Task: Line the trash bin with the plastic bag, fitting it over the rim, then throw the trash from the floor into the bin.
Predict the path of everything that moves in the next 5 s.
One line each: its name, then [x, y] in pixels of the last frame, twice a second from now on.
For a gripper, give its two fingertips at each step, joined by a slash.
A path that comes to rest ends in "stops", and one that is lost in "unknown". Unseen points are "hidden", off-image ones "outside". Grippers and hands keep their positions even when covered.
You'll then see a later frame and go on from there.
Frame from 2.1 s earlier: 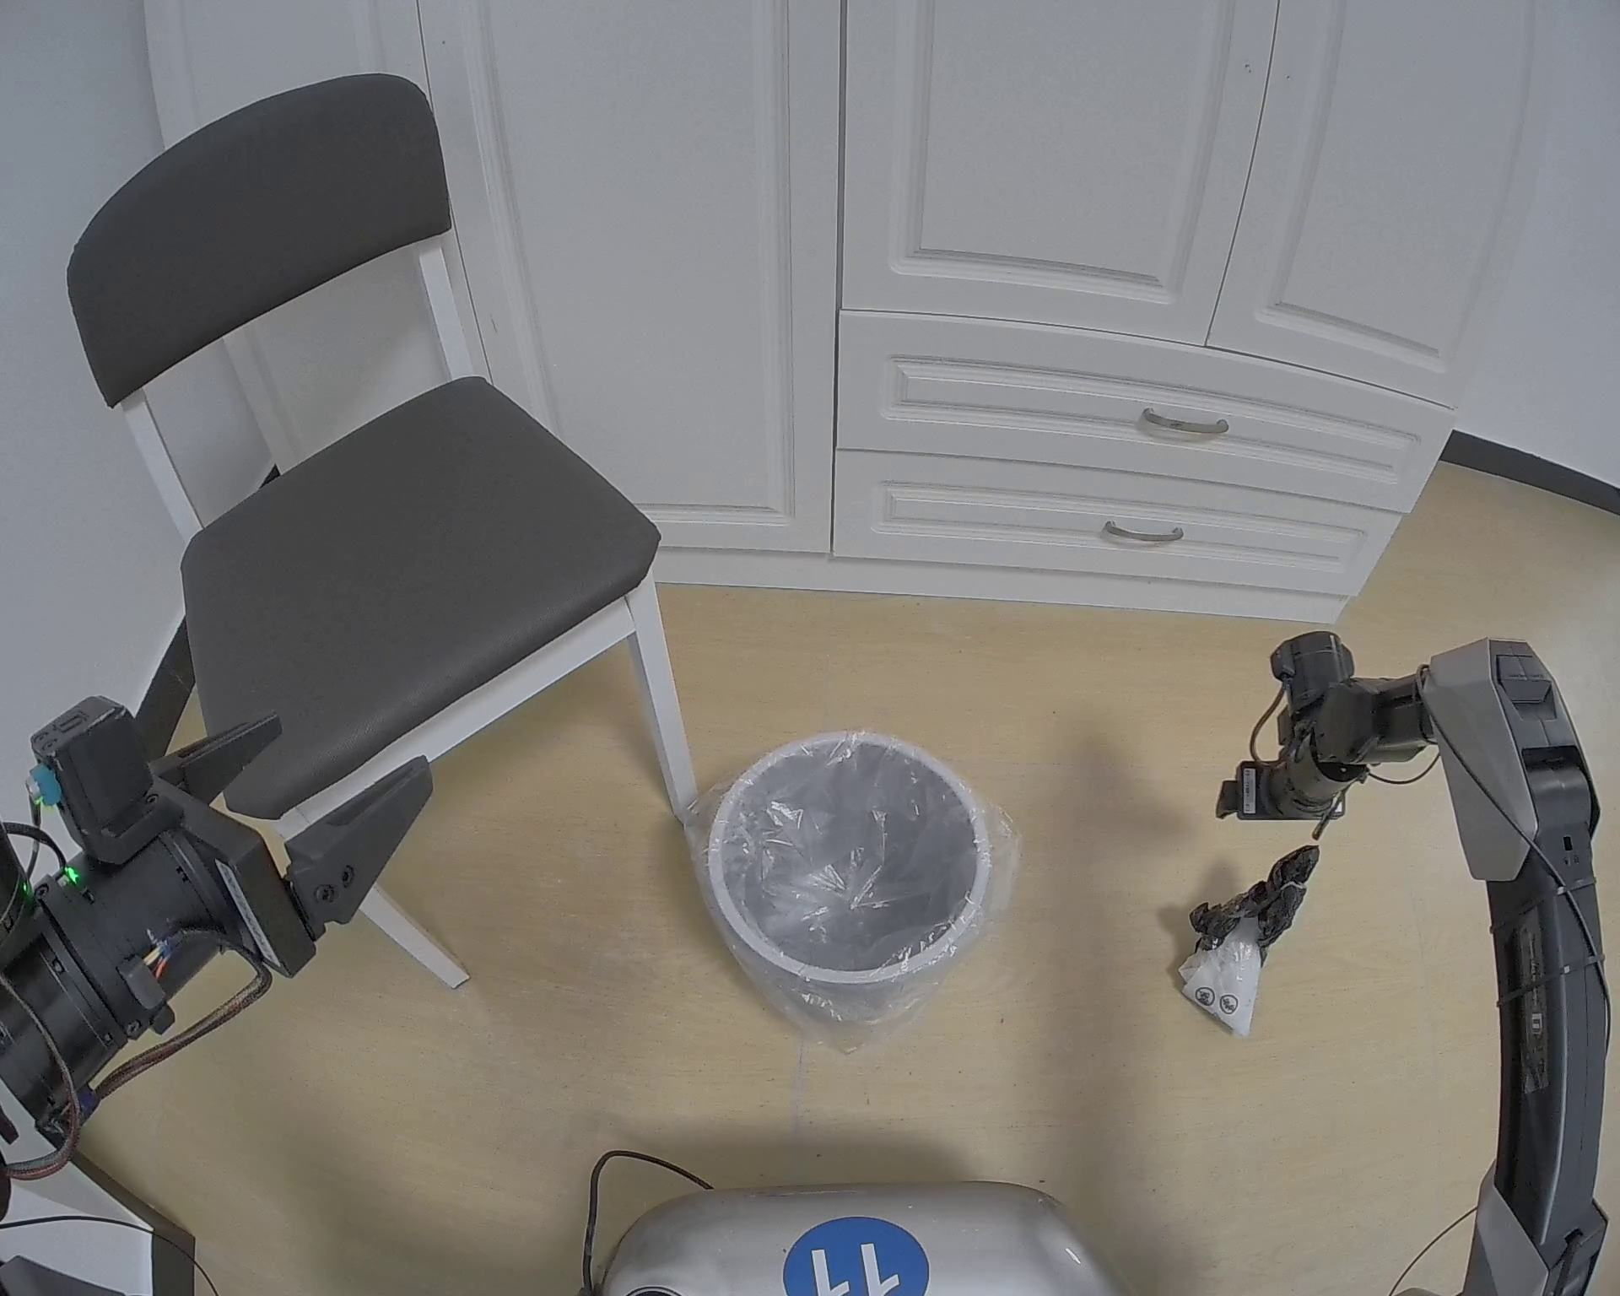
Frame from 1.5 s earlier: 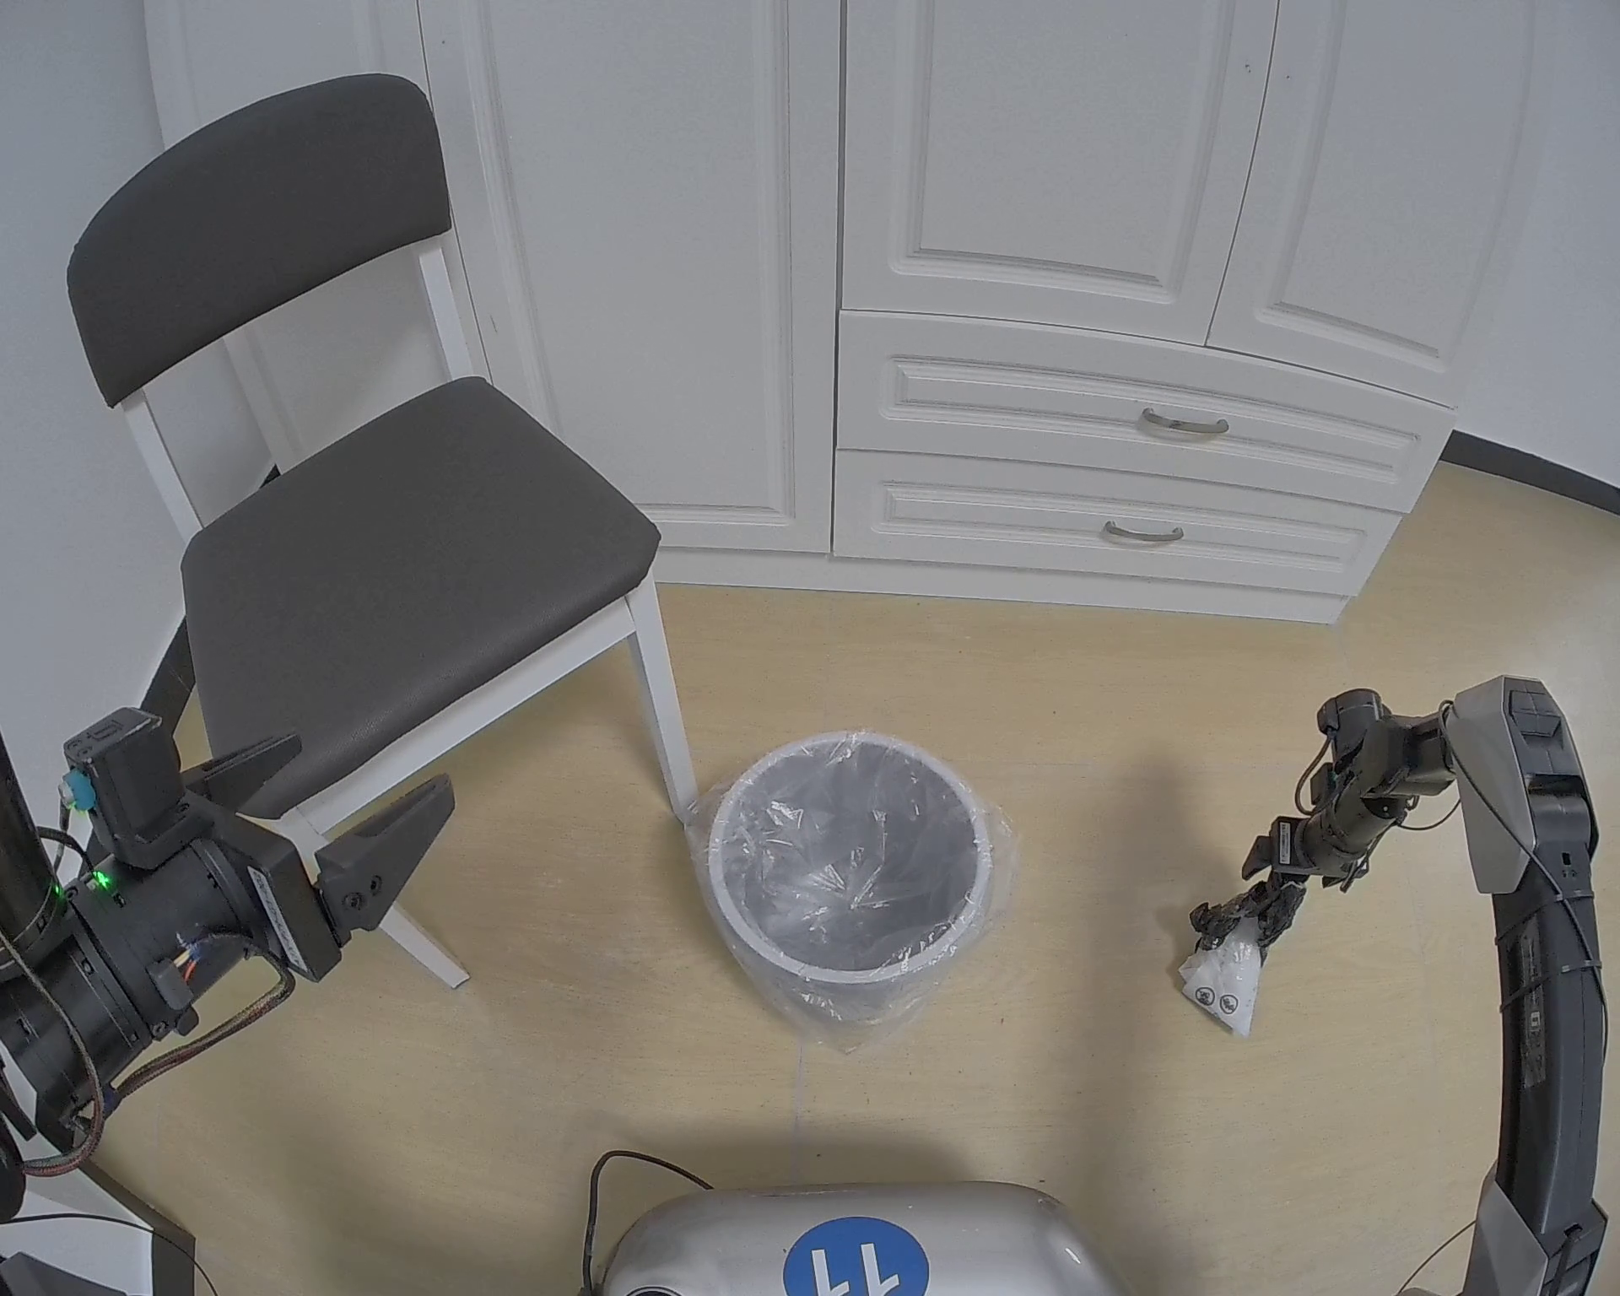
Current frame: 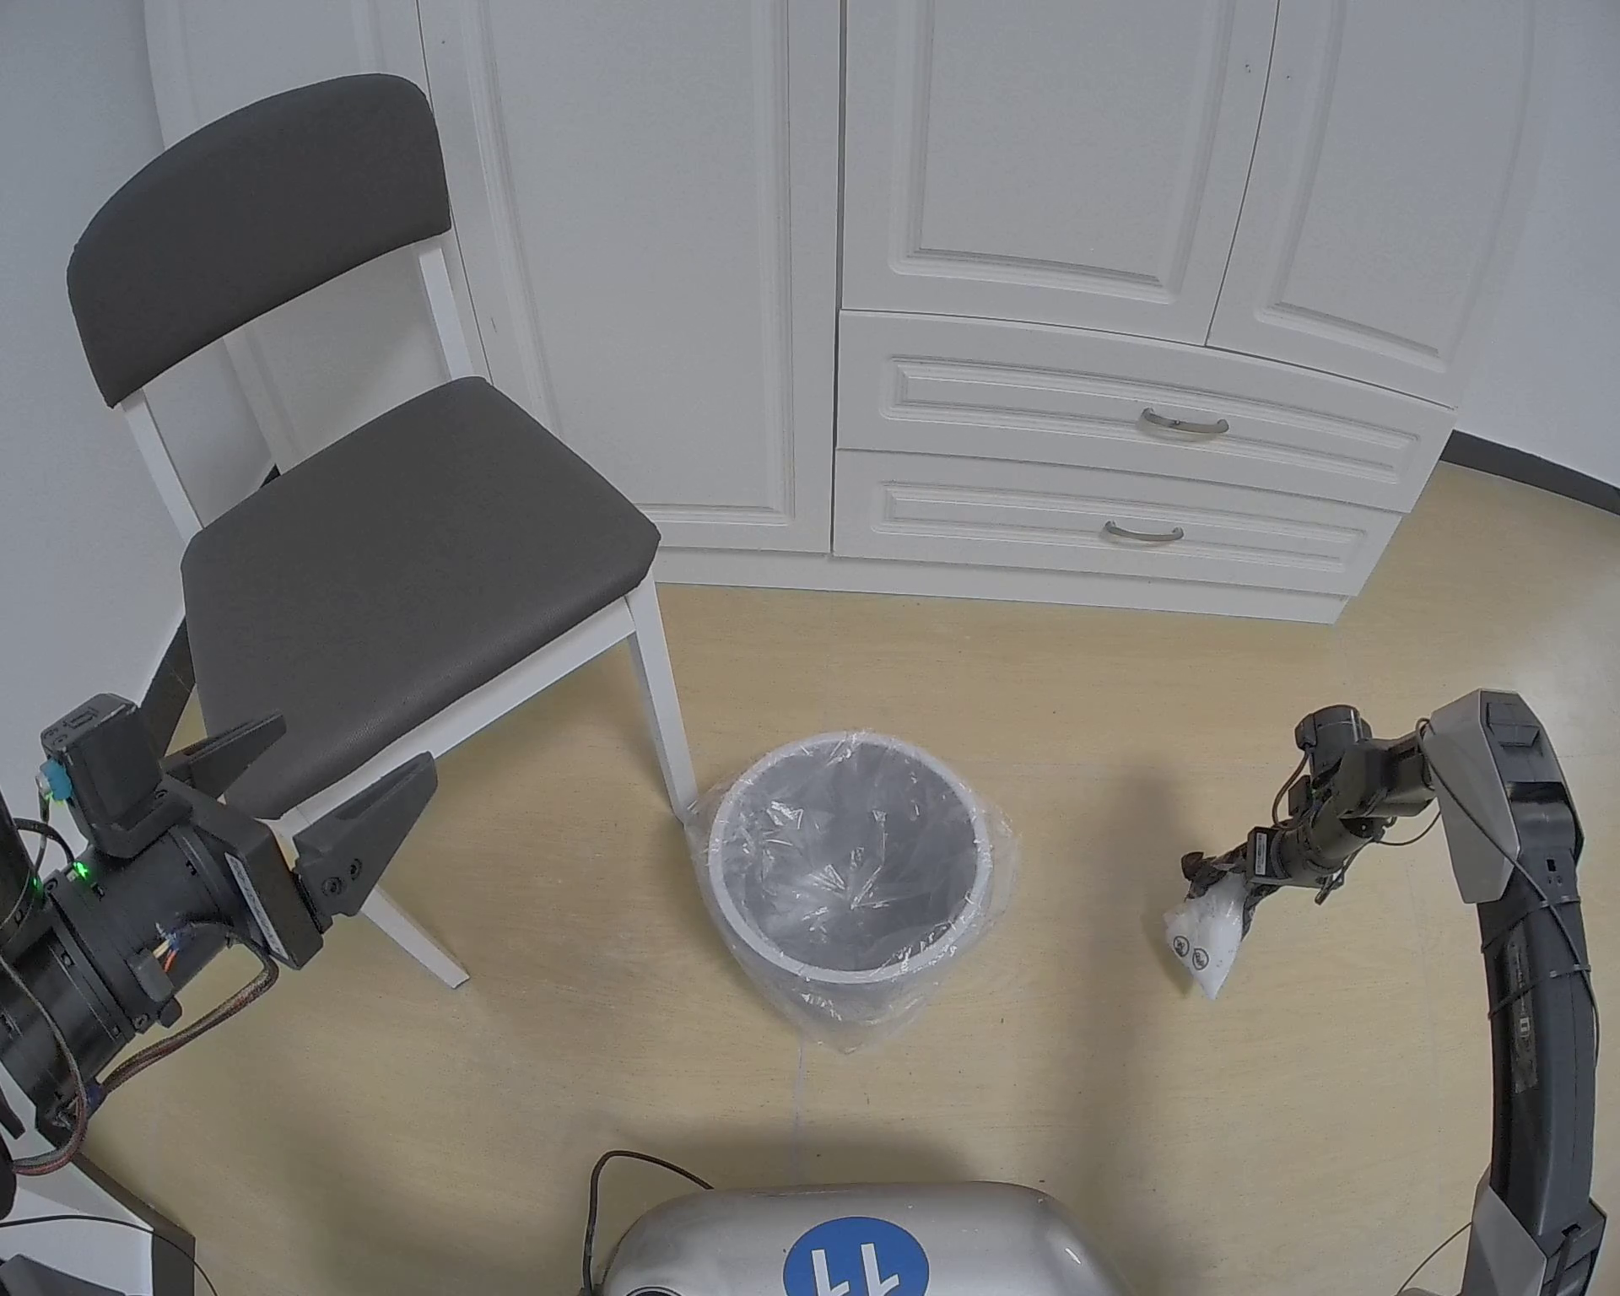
crumpled black and white plastic trash: [1225, 899] [1247, 818] [1261, 682] [1219, 572] [1137, 528] [1066, 614] [987, 697] [887, 775] [827, 817] [823, 848] [828, 876]
robot's left gripper: [280, 723]/[424, 763] [267, 713]/[410, 753] [256, 698]/[398, 735] [248, 684]/[388, 720] [244, 688]/[384, 724] [206, 663]/[341, 702] [193, 656]/[327, 697] [183, 648]/[321, 702] stops
robot's right gripper: [1264, 885]/[1267, 886] [1305, 795]/[1309, 795] [1306, 655]/[1311, 656] [1301, 523]/[1307, 524] [1188, 510]/[1195, 511] [1121, 604]/[1128, 604] [1048, 667]/[1056, 666] [922, 768]/[929, 767] [867, 809]/[874, 809] [862, 834]/[868, 835] [861, 858]/[867, 859]

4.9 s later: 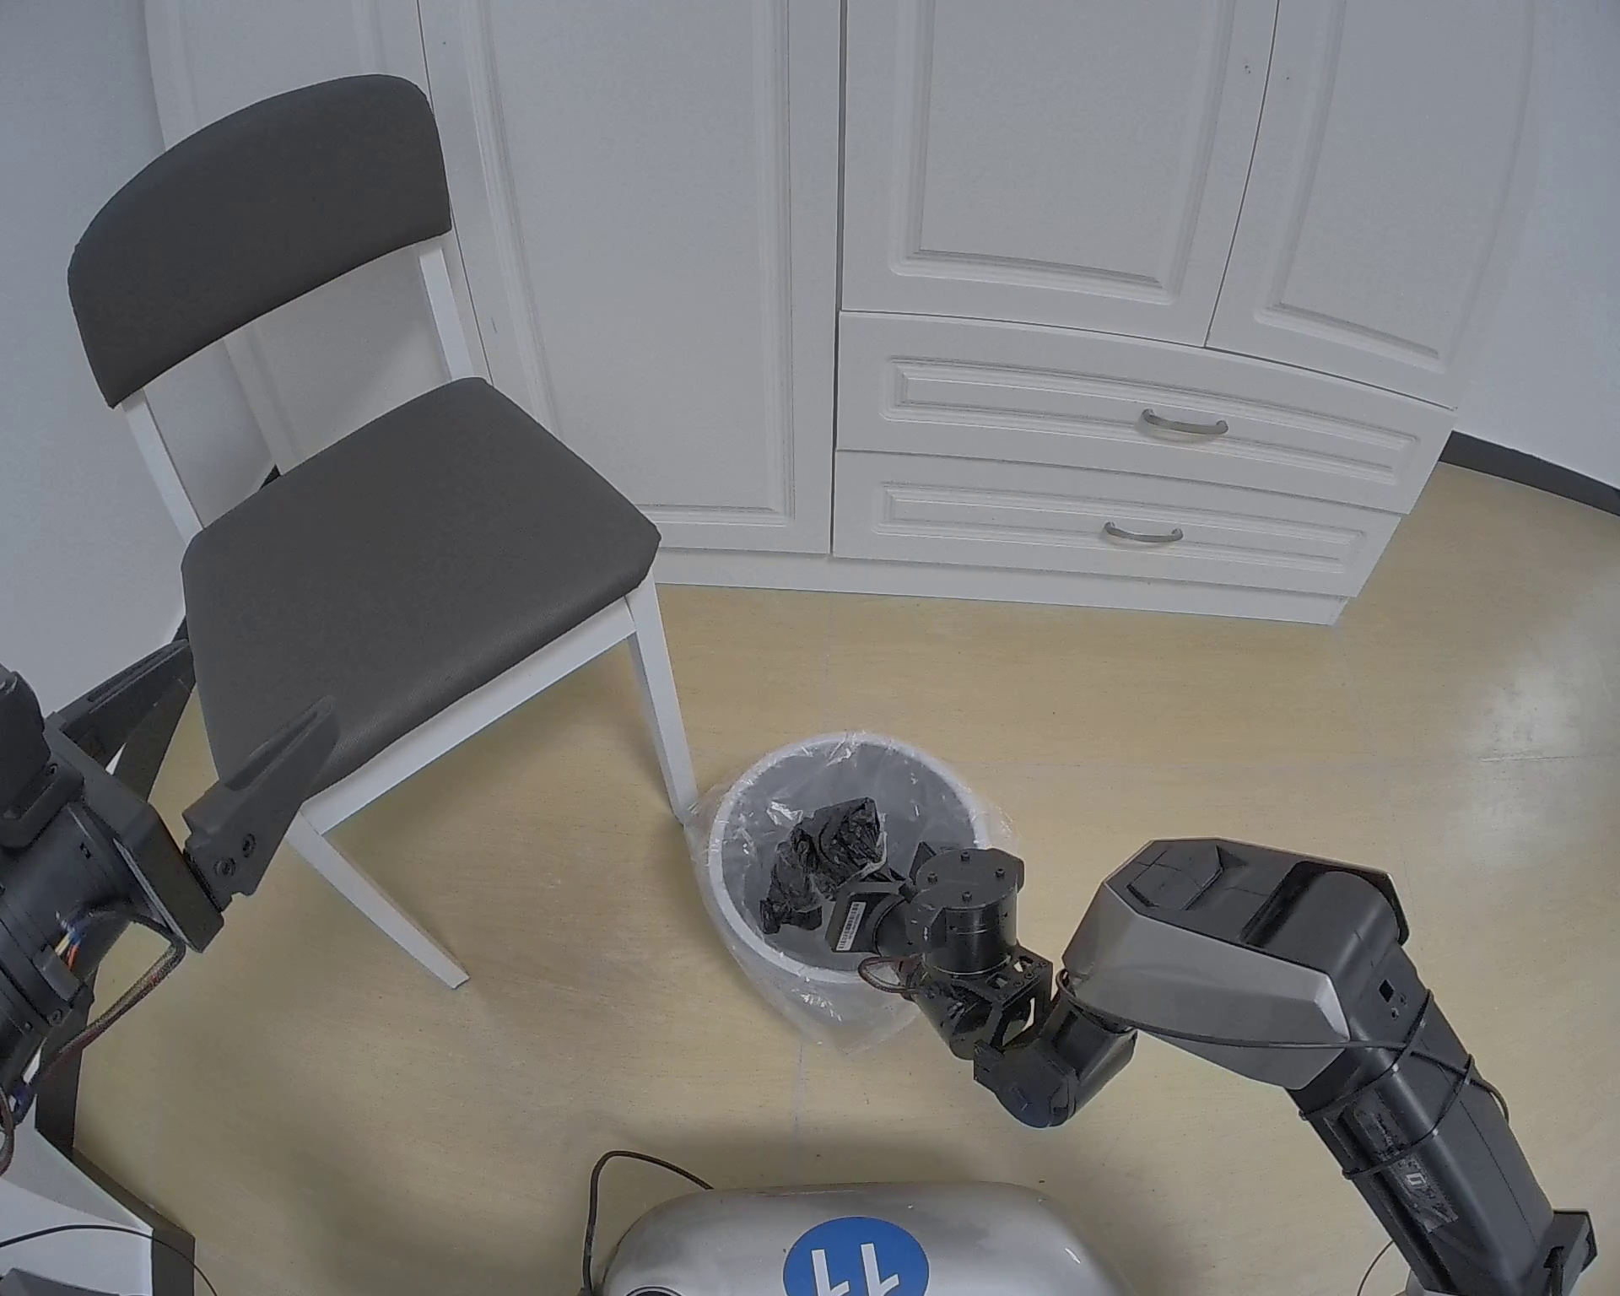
crumpled black and white plastic trash: [825, 873] [839, 880] [843, 863] [845, 876] [845, 891] [844, 897] [838, 902] [825, 903] stops
robot's right gripper: [859, 859]/[864, 859] [874, 862]/[880, 863] [878, 843]/[883, 844] [884, 828]/[890, 830] [887, 855]/[892, 857] [885, 874]/[891, 875] [882, 874]/[889, 876] [829, 858]/[935, 885] [829, 844]/[936, 873] [838, 865]/[953, 879] [869, 863]/[990, 824]

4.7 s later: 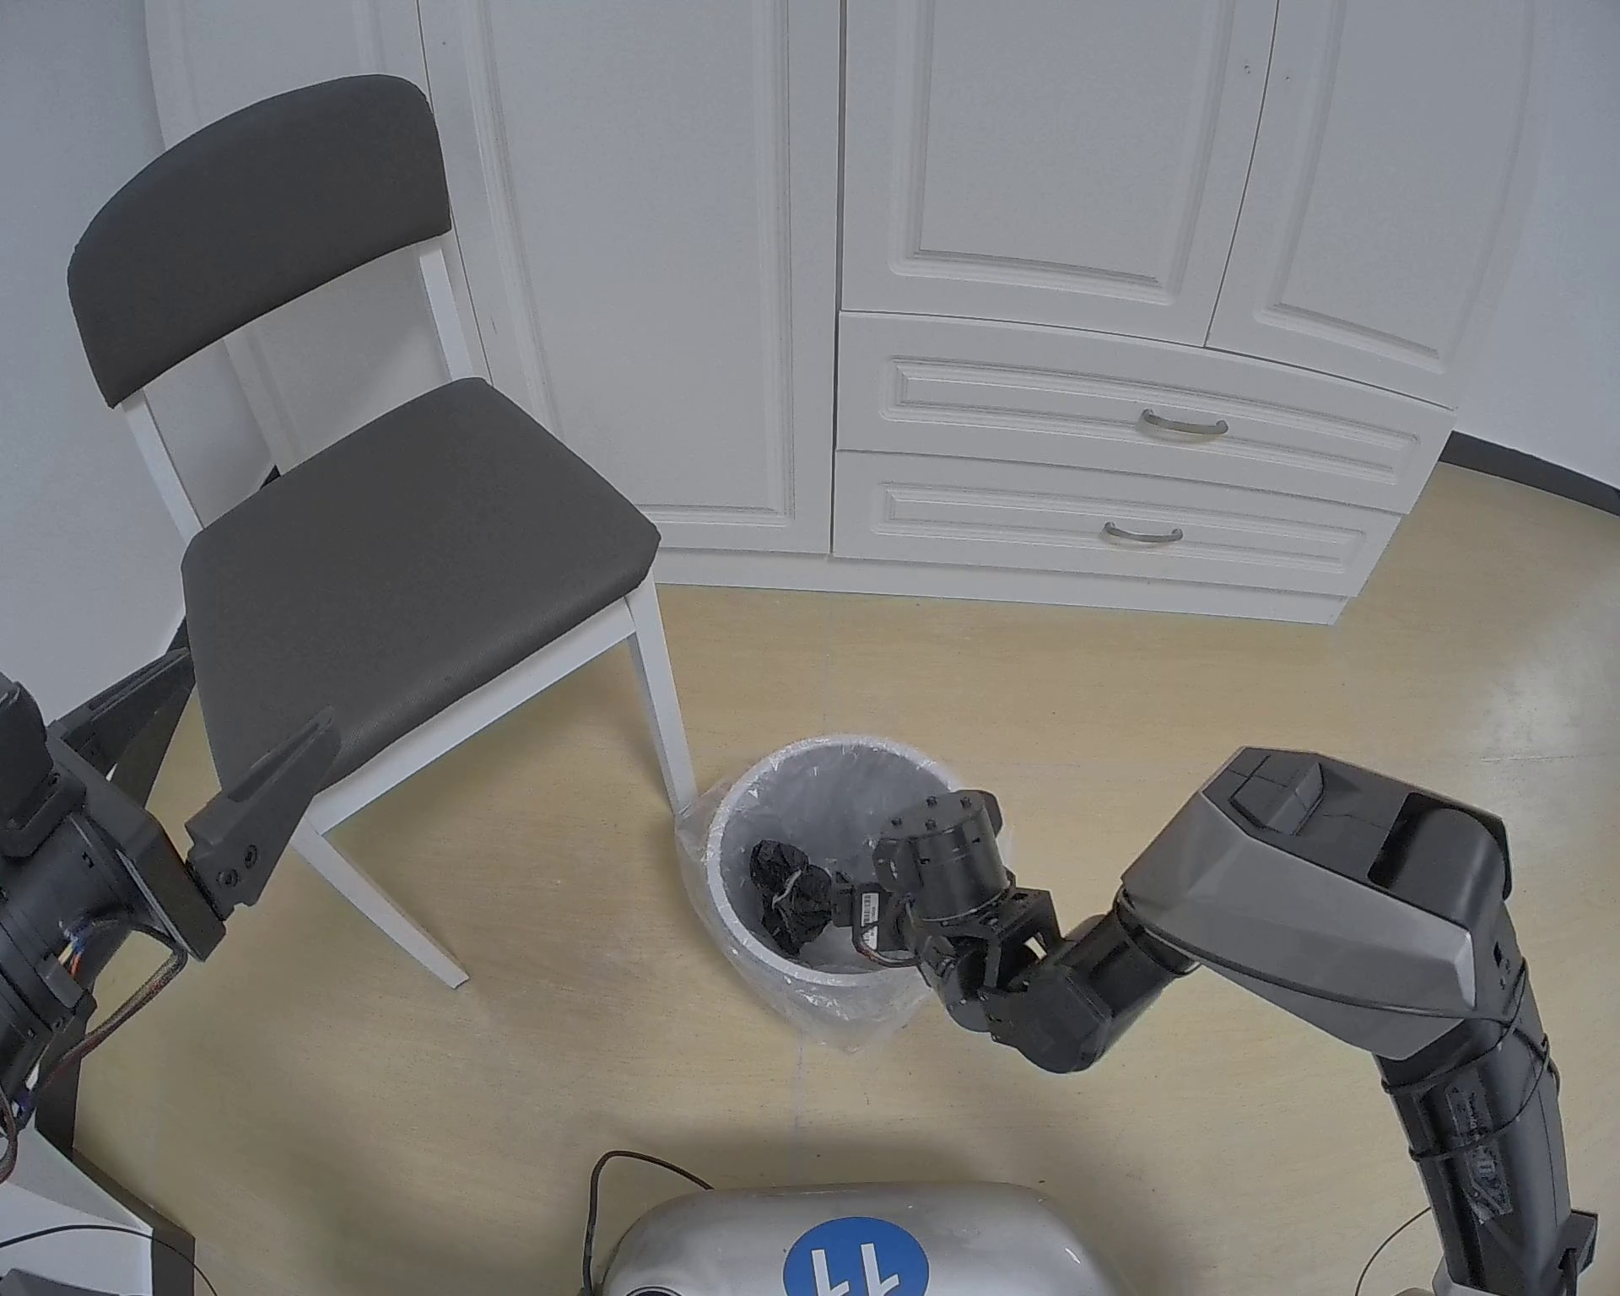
robot's left gripper: [186, 662]/[326, 718] [193, 670]/[333, 729] [207, 693]/[347, 743] [174, 654]/[309, 683] [145, 602]/[267, 612] [74, 507]/[186, 500] [25, 491]/[121, 486] outside outside outside outside
robot's right gripper: [844, 873]/[964, 866] [909, 823]/[1031, 769] [1001, 679]/[1126, 646] [1093, 525]/[1214, 535] [1254, 558]/[1366, 564] [1385, 495]/[1497, 507] [1492, 405]/[1598, 441] outside outside outside outside

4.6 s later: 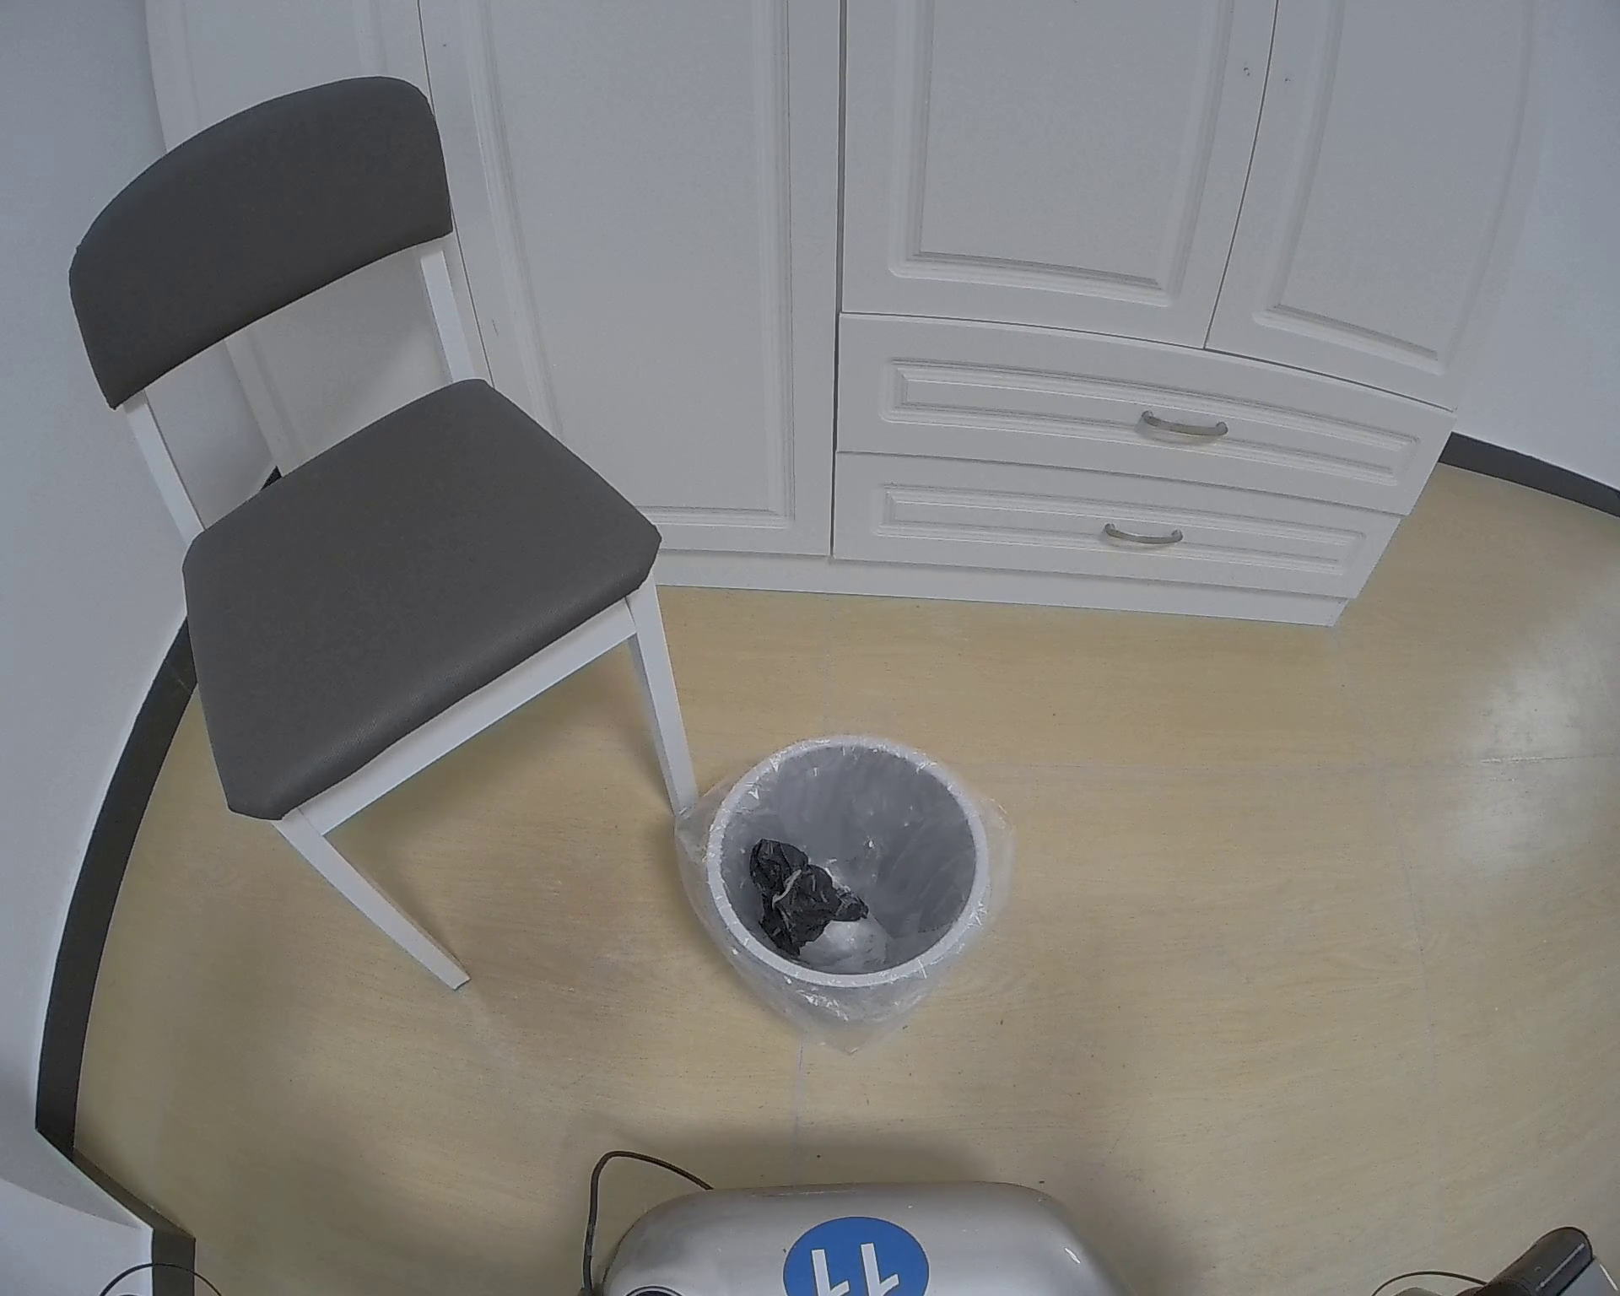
robot's left gripper: outside outside outside outside outside/[57, 1042] [57, 1079]/[169, 1129] [69, 1084]/[186, 1143] stops
robot's right gripper: outside outside outside outside outside outside [1546, 1063]/outside [1559, 1052]/outside [1576, 1036]/outside [1561, 1049]/outside [1537, 1072]/[1617, 1024]

